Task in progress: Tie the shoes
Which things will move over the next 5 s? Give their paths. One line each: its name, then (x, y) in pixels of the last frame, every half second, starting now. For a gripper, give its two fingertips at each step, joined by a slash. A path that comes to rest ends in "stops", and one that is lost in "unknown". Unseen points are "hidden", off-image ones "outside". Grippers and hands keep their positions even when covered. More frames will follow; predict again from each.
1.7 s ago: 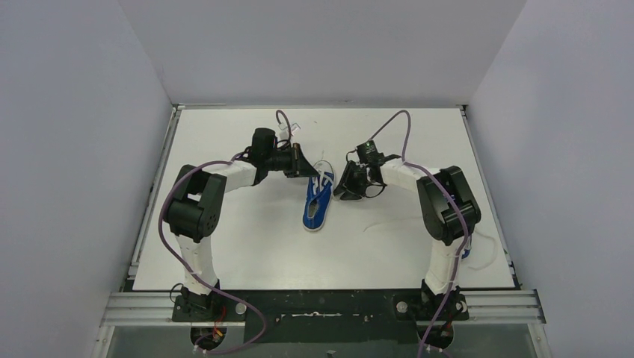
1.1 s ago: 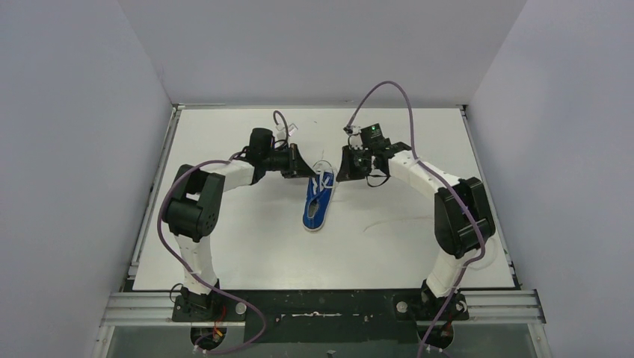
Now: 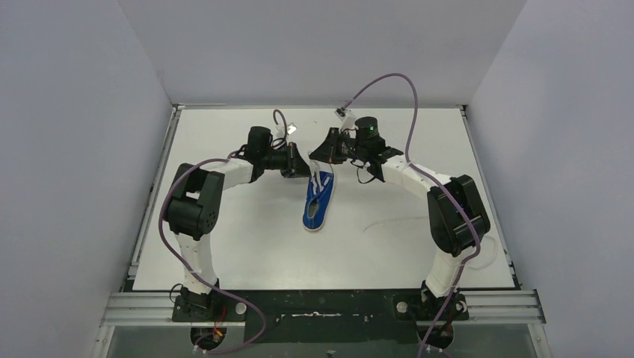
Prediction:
robot's right gripper: (310, 156)/(312, 156) (311, 162)/(313, 162) (312, 157)/(313, 157) (305, 166)/(306, 165) (310, 173)/(311, 172) (310, 170)/(311, 170) (310, 170)/(311, 170) (316, 167)/(321, 166) (315, 182)/(321, 181) stops

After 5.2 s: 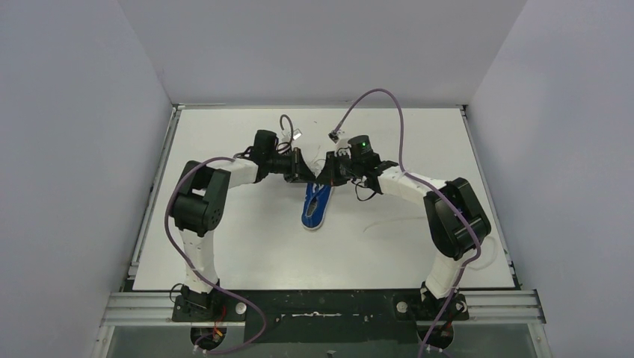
robot's left gripper: (317, 181)/(318, 180) (320, 180)/(320, 180) (320, 180)/(321, 180) (321, 179)/(321, 179) (302, 179)/(311, 177) (310, 209)/(320, 205) (296, 157)/(307, 152) (305, 167)/(315, 162) (309, 162)/(310, 161) (291, 151)/(292, 151) (274, 184)/(275, 183)
robot's right gripper: (316, 181)/(317, 180) (314, 181)/(319, 180) (329, 184)/(336, 179) (323, 187)/(326, 184) (336, 195)/(337, 194) (349, 202)/(351, 201) (351, 196)/(352, 196) (347, 197)/(349, 196) (348, 197)/(349, 196) (358, 200)/(359, 200) (398, 190)/(400, 190)

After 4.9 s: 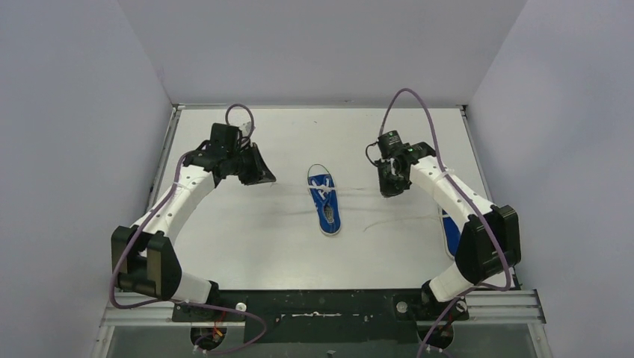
robot's left gripper: (274, 179)/(275, 178) (256, 214)/(257, 213) (250, 222)/(255, 219) (284, 196)/(302, 206) (312, 205)/(322, 216) (312, 197)/(313, 198) (322, 177)/(323, 178) (324, 188)/(325, 189) (329, 201)/(330, 202) (330, 195)/(331, 196) (333, 192)/(334, 193)
robot's right gripper: (386, 195)/(388, 195) (424, 186)/(426, 186) (418, 192)/(420, 192) (401, 191)/(402, 191) (401, 183)/(403, 183) (397, 177)/(399, 177) (353, 151)/(354, 151) (304, 173)/(306, 174) (302, 202)/(312, 204) (336, 175)/(353, 176) (329, 225)/(332, 206)

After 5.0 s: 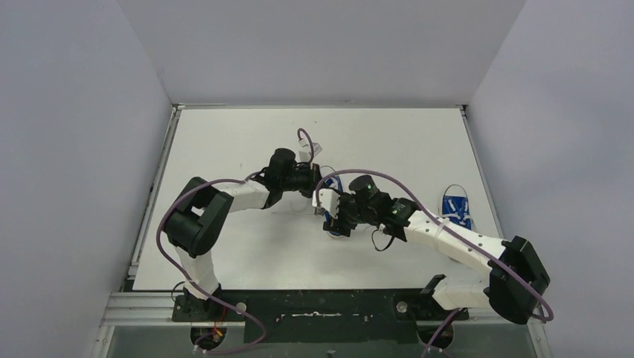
robot's right gripper: (327, 224)/(330, 206) (303, 210)/(300, 201) (304, 211)/(300, 203) (303, 211)/(299, 202) (299, 206)/(296, 199) (301, 209)/(297, 202) (298, 206)/(297, 204) (299, 201)/(300, 199) (351, 205)/(353, 205) (372, 218)/(376, 218) (326, 203)/(331, 190)

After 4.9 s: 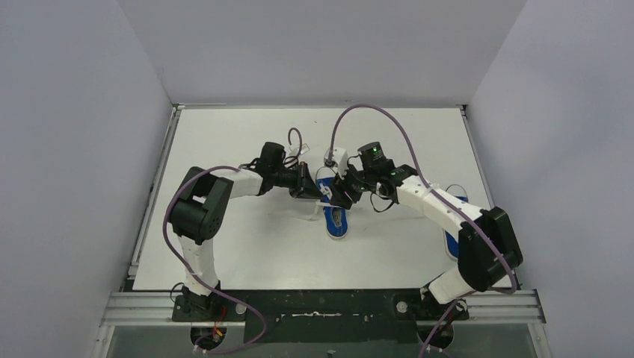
robot's left gripper: (323, 197)/(324, 197) (325, 193)/(326, 193) (324, 190)/(325, 190) (320, 202)/(320, 202) (317, 193)/(326, 194) (326, 186)/(332, 187) (323, 194)/(324, 194) (313, 202)/(324, 203) (326, 159)/(337, 163) (334, 188)/(336, 189) (328, 197)/(332, 198)
robot's right gripper: (330, 202)/(336, 190) (323, 206)/(325, 200) (337, 202)/(338, 200) (345, 201)/(346, 200) (344, 201)/(345, 201) (343, 202)/(345, 201) (349, 211)/(350, 211) stops

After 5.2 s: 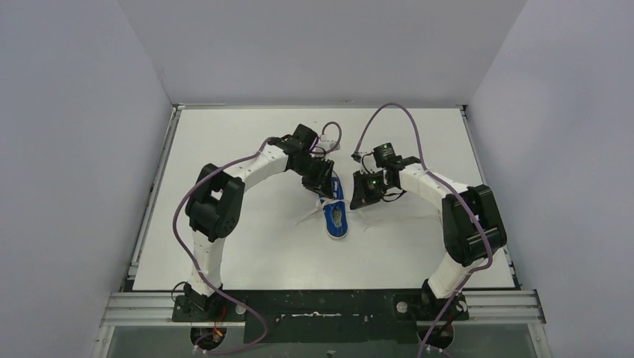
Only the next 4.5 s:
robot's right gripper: (351, 207)/(353, 207) (347, 201)/(348, 201) (343, 207)/(344, 207) (339, 202)/(341, 202) (338, 200)/(345, 199) (336, 193)/(338, 193) (332, 197)/(333, 197) (331, 197)/(333, 197) (332, 194)/(336, 194) (328, 188)/(333, 188)

